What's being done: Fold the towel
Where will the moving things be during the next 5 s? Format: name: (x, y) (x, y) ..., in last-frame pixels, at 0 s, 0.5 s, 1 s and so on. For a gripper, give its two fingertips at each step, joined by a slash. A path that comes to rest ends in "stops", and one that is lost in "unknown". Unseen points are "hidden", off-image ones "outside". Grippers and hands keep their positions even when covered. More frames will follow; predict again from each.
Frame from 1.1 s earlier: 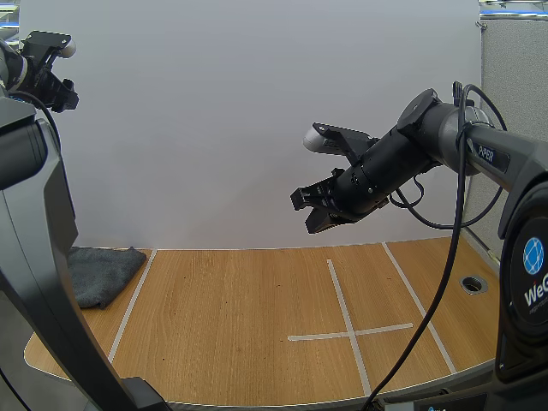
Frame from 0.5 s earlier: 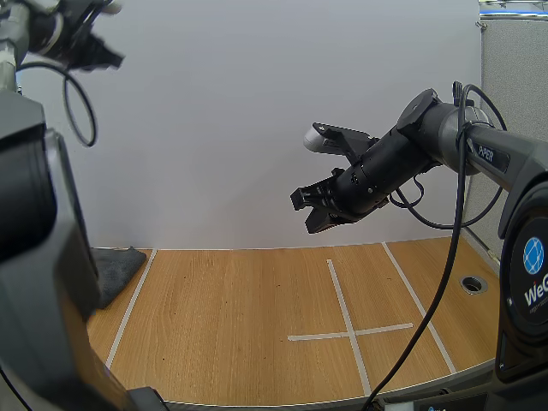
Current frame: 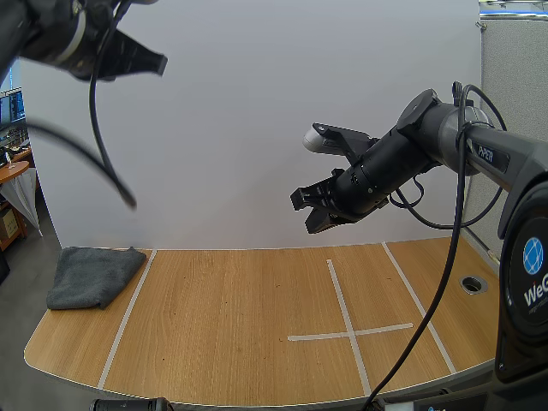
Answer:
left gripper: (164, 65)/(111, 73) (128, 98)/(56, 69) (114, 188)/(45, 156) (145, 263)/(60, 241) (165, 278)/(76, 267) (185, 307)/(93, 294) (189, 323)/(98, 308) stops
right gripper: (295, 202)/(309, 229) (295, 202)/(309, 229) (295, 202)/(309, 229) (295, 202)/(309, 229) (295, 202)/(309, 229) (295, 202)/(309, 229) (292, 198)/(306, 226) (304, 188)/(337, 208) (331, 205)/(402, 207) (334, 267)/(423, 257) (332, 309)/(428, 290)

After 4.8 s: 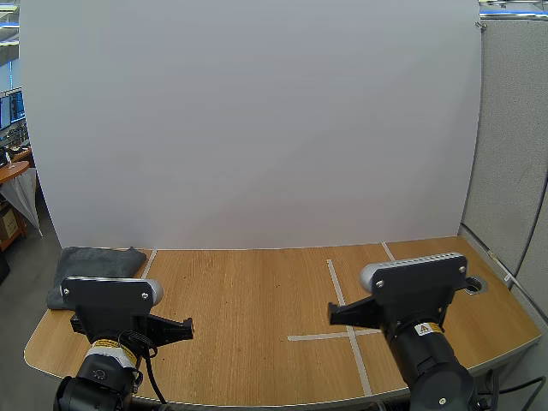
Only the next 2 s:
right gripper: (331, 308)/(428, 290) (332, 310)/(428, 289) (331, 334)/(426, 307) (333, 335)/(428, 312) (335, 336)/(430, 315)

